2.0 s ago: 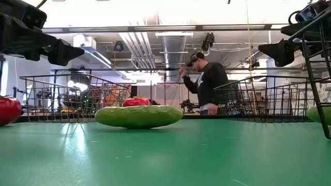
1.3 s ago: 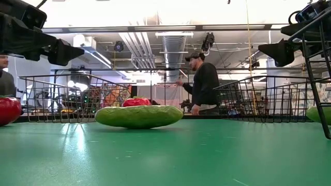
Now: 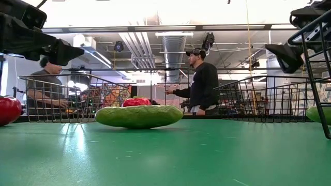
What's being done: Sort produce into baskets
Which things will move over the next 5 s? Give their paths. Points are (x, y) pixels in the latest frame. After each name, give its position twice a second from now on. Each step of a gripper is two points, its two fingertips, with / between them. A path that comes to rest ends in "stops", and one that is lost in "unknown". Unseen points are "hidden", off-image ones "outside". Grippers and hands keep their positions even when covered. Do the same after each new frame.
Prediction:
small green cucumber: (323, 115) (323, 115) (323, 115) (323, 115) (323, 115) (323, 115) (323, 115) (317, 113) (306, 107) (285, 98) (264, 88)
robot's right gripper: (288, 22)/(266, 52) (263, 30)/(254, 55) outside/(228, 15) outside outside/(259, 22) (318, 42)/outside (328, 103)/outside outside (304, 113)/(317, 113) (208, 52)/(217, 56) (234, 74)/(242, 73)

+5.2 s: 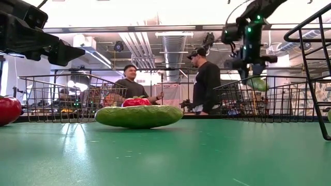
small green cucumber: (256, 84) (260, 99) (259, 109) (258, 113) stops
green tomato: (330, 116) (330, 116) (330, 116) (330, 116) (330, 116) (330, 116) (330, 116) (330, 116) (328, 116) (322, 116) (311, 113)
robot's left gripper: (82, 51)/(58, 41) (82, 51)/(58, 41) (82, 51)/(58, 41) (83, 51)/(61, 40) (84, 41)/(64, 15) (81, 13)/outside (79, 6)/outside (82, 10)/outside (83, 11)/outside (85, 15)/outside (82, 4)/outside
robot's right gripper: (244, 84)/(252, 82) (248, 104)/(256, 103) (240, 104)/(250, 102) (230, 64)/(242, 66) (256, 29)/(273, 37) (309, 68)/(329, 63) (325, 99)/outside (324, 113)/outside (326, 122)/outside (311, 123)/outside (310, 123)/(328, 118)

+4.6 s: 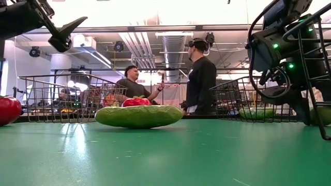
green tomato: (321, 116) (309, 113) (285, 105) (234, 24) hidden hidden hidden hidden hidden hidden hidden
robot's left gripper: (85, 15)/outside (82, 3)/outside (82, 3)/outside outside outside outside outside outside outside outside outside
robot's right gripper: (310, 123)/outside (310, 123)/(328, 119) (275, 108)/(291, 106) (224, 20)/(236, 31) outside outside outside outside outside outside outside

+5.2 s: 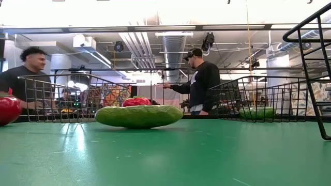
pale green tomato: hidden hidden hidden hidden (70, 94) (103, 118) (109, 119) (104, 119) (103, 117) (103, 103) (103, 90)
robot's left gripper: outside outside outside outside (76, 102)/(77, 95) (107, 122)/(112, 119) (87, 108)/(89, 106) (60, 63)/(55, 49) (48, 70)/(47, 55) (33, 71)/(28, 57) (1, 53)/outside
robot's right gripper: outside outside outside outside outside outside outside outside/(133, 28) (89, 86)/(117, 91) (85, 121)/(110, 118) (88, 127)/(108, 124)

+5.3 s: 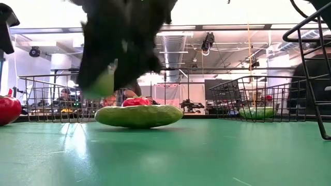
robot's left gripper: (7, 50)/outside outside outside outside outside outside outside outside outside outside (117, 93)/(116, 83)
robot's right gripper: (81, 82)/(103, 90) outside outside outside outside outside outside outside outside outside outside

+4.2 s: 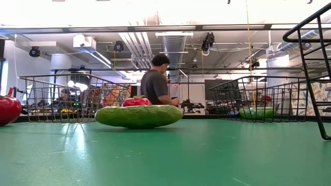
green tomato: hidden hidden (116, 96) (126, 118) (122, 119) (122, 119) (124, 119) (129, 119) (155, 1) hidden hidden
robot's left gripper: outside (33, 65)/(15, 44) (120, 105)/(119, 99) (123, 108)/(125, 104) (101, 43)/(102, 28) (95, 14)/outside (88, 20)/(88, 2) outside outside outside outside
robot's right gripper: outside outside outside outside outside/(171, 20) (112, 70)/(135, 80) (99, 123)/(126, 121) (111, 127)/(132, 127) outside/(154, 7) outside outside

